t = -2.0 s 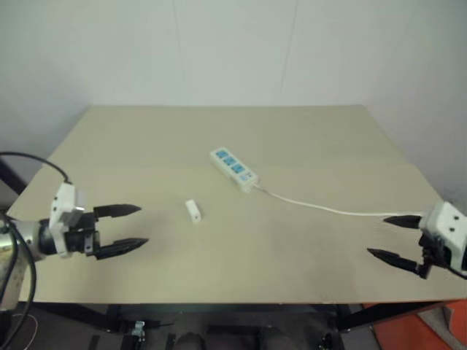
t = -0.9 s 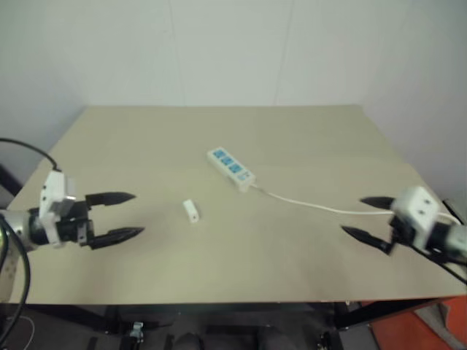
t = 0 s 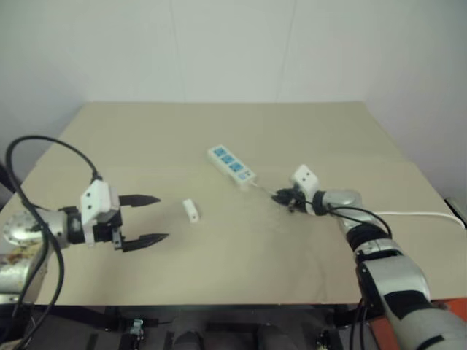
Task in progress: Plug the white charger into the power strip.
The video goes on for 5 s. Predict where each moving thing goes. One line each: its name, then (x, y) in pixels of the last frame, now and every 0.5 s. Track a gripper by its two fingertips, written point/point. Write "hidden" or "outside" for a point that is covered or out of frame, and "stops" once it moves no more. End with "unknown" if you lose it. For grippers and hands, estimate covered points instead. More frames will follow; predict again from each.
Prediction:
white power strip with blue sockets: (231, 167) (249, 176) (256, 192) (257, 195) (257, 195) (255, 195) (249, 194) (249, 194) (249, 194) (251, 195) (252, 195)
left gripper: (161, 200)/(169, 234) (169, 190)/(178, 224) (180, 184)/(186, 217) (183, 185)/(188, 218) (183, 187)/(188, 221) (190, 187)/(192, 220) (227, 176)/(212, 209) (228, 197)/(196, 214) (222, 206)/(181, 225) (221, 208)/(175, 225) (219, 209)/(173, 224)
right gripper: (276, 192)/(271, 197) (295, 206)/(293, 209) (295, 211)/(281, 226) (289, 201)/(268, 215) (283, 202)/(262, 214) (277, 202)/(256, 213) stops

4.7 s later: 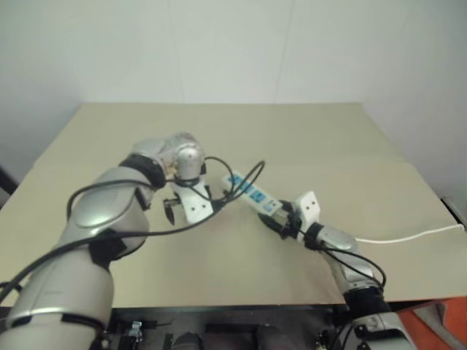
white power strip with blue sockets: (252, 195) (253, 195) (253, 195) (253, 195) (241, 202) (215, 218) (202, 227) stops
white charger: hidden hidden hidden hidden hidden (231, 168) (220, 197) (214, 212) (212, 218) (215, 219) (215, 221)
left gripper: (220, 209)/(173, 225) (219, 209)/(174, 223) (214, 210)/(179, 222) (207, 212)/(190, 221) (223, 186)/(214, 196) (239, 161)/(238, 172) (227, 186)/(227, 195) (221, 200)/(220, 209) (220, 206)/(220, 215) (223, 208)/(223, 216) (223, 210)/(223, 220)
right gripper: (277, 200)/(258, 213) (277, 200)/(259, 213) (277, 200)/(259, 214) (277, 200)/(259, 213) (267, 203)/(252, 219) (244, 211)/(236, 234) (232, 215)/(225, 241) stops

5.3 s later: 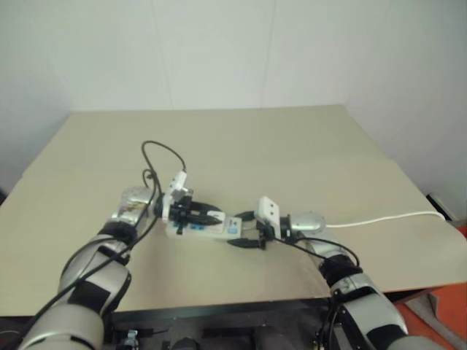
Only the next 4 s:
white power strip with blue sockets: (204, 228) (204, 230) (205, 232) (209, 230) (214, 227) stops
white charger: (215, 222) (215, 225) (215, 227) (219, 225) (224, 223) stops
left gripper: (223, 211)/(222, 222) (215, 217)/(215, 230) (207, 222)/(209, 239) (191, 215)/(190, 239) (172, 206)/(170, 237) (142, 215)/(141, 251) (142, 213)/(142, 248) (145, 208)/(146, 242) (141, 206)/(142, 239)
right gripper: (233, 217)/(227, 241) (234, 219)/(227, 244) (235, 222)/(227, 246) (249, 221)/(243, 247) (266, 221)/(261, 248) (319, 219)/(313, 250) (341, 223)/(334, 255) (350, 234)/(341, 266) (347, 233)/(338, 265)

